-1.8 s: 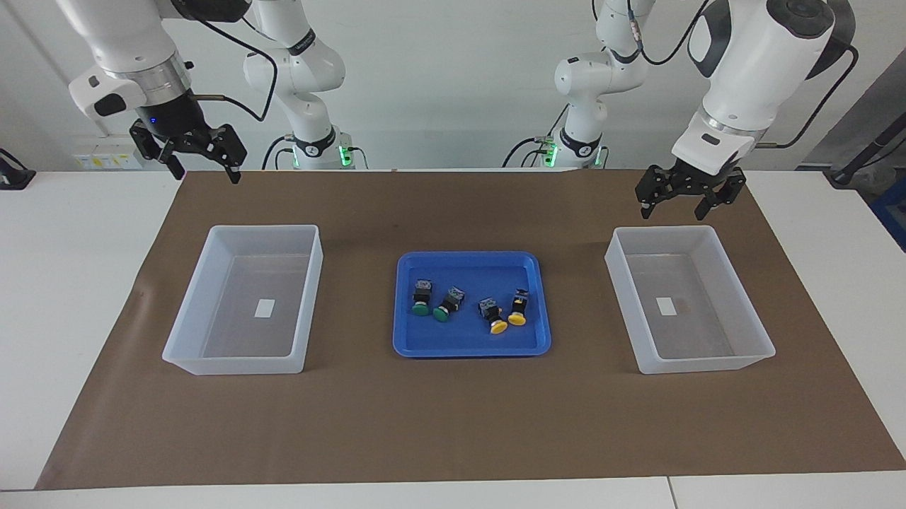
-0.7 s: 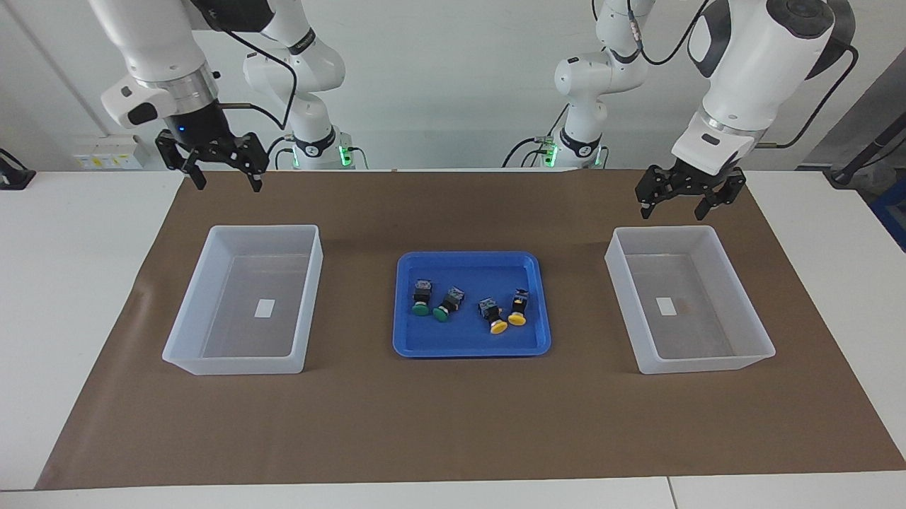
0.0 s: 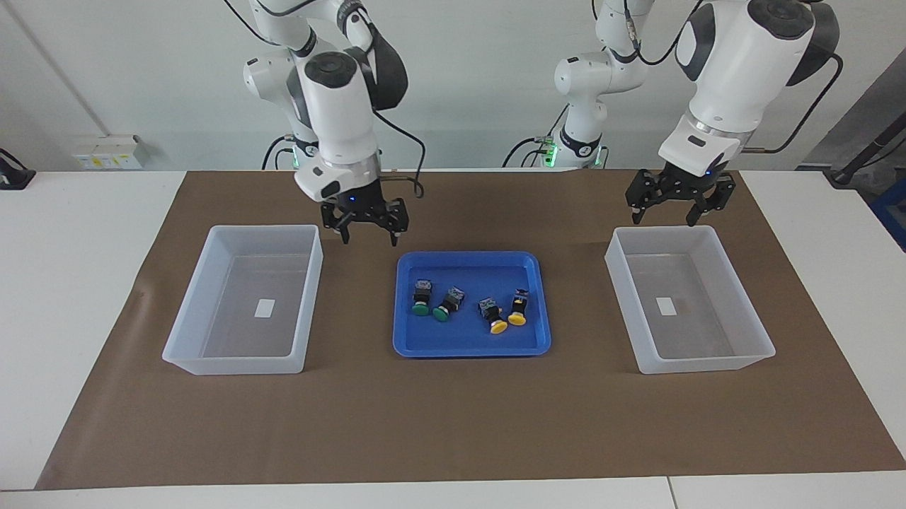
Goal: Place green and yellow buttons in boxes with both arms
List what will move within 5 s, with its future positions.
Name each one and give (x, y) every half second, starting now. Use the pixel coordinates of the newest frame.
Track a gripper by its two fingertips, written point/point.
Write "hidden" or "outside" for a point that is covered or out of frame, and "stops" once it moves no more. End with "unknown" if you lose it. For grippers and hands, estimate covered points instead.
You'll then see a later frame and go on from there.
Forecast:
green push button: (422, 298) (422, 298) (422, 298) (422, 298) (422, 298) (422, 298) (422, 298) (417, 296) (387, 300) (328, 315) (269, 329)
yellow push button: (518, 308) (518, 308) (518, 308) (518, 308) (518, 308) (521, 310) (549, 316) (621, 320) (668, 322) (664, 321) (659, 320)
robot's left gripper: (638, 222)/(688, 223) (574, 259)/(619, 262) (526, 301)/(565, 304) (504, 311)/(541, 315) (500, 306)/(533, 310) (510, 309)/(522, 310) (531, 313)/(544, 314) (618, 317)/(632, 318) (665, 316)/(679, 315) (656, 314)/(669, 314) (654, 317)/(685, 316)
robot's right gripper: (350, 242)/(394, 244) (396, 280)/(436, 283) (414, 295)/(449, 296) (416, 296)/(452, 297) (414, 295)/(449, 296) (412, 295)/(445, 297) (414, 298)/(438, 299) (418, 298)/(435, 298) (368, 294)/(387, 295) (249, 310)/(270, 308) (234, 335)/(252, 325)

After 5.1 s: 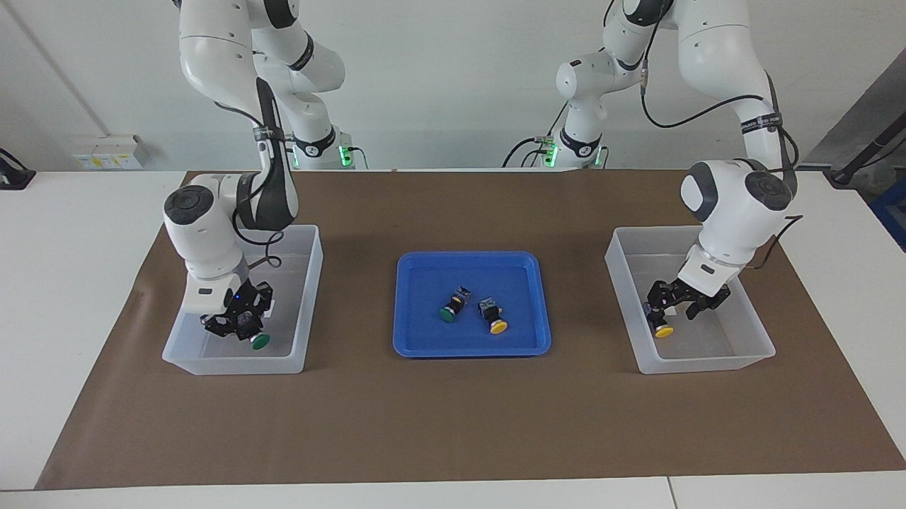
green push button: (454, 304) (454, 304) (454, 304) (454, 304) (454, 304) (454, 304) (454, 304) (454, 304) (454, 305) (452, 306) (397, 311)
yellow push button: (493, 315) (493, 315) (493, 315) (493, 315) (493, 315) (494, 319) (524, 335) (611, 342) (685, 333) (698, 327) (701, 319)
robot's left gripper: (657, 317)/(690, 317) (625, 315)/(662, 315) (520, 316)/(552, 311) (491, 322)/(516, 311) (479, 321)/(502, 310) (481, 321)/(493, 315) (509, 337)/(522, 329) (599, 341)/(614, 333) (687, 326)/(705, 323) (693, 321)/(711, 319) (689, 315)/(705, 313)
robot's right gripper: (240, 336)/(257, 326) (225, 336)/(268, 319) (256, 304)/(303, 301) (314, 288)/(357, 294) (346, 280)/(386, 287) (356, 277)/(395, 284) (374, 278)/(413, 285) (412, 283)/(451, 290) (434, 304)/(471, 310) (446, 311)/(461, 314) (396, 316)/(410, 320)

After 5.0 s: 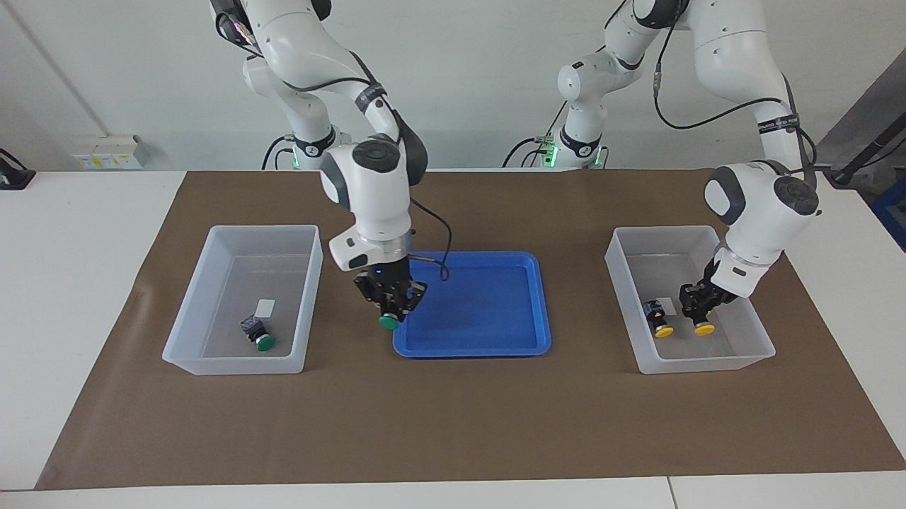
green push button: (391, 311) (268, 291) (250, 278) (269, 287) stops
robot's left gripper: (689, 315)/(705, 312) (679, 318)/(694, 316) (675, 320)/(695, 317) (688, 316)/(727, 312) (648, 277)/(695, 277) (637, 196)/(690, 196) (644, 199)/(692, 196) (631, 200)/(676, 200) (638, 201)/(683, 201) stops
robot's right gripper: (383, 315)/(398, 319) (260, 294)/(277, 296) (248, 283)/(264, 283) (255, 287)/(276, 286) (224, 285)/(270, 286) (188, 241)/(239, 247) (178, 197)/(230, 206) (167, 184)/(217, 192) (178, 186)/(228, 192) (182, 187)/(233, 193) (188, 186)/(240, 191)

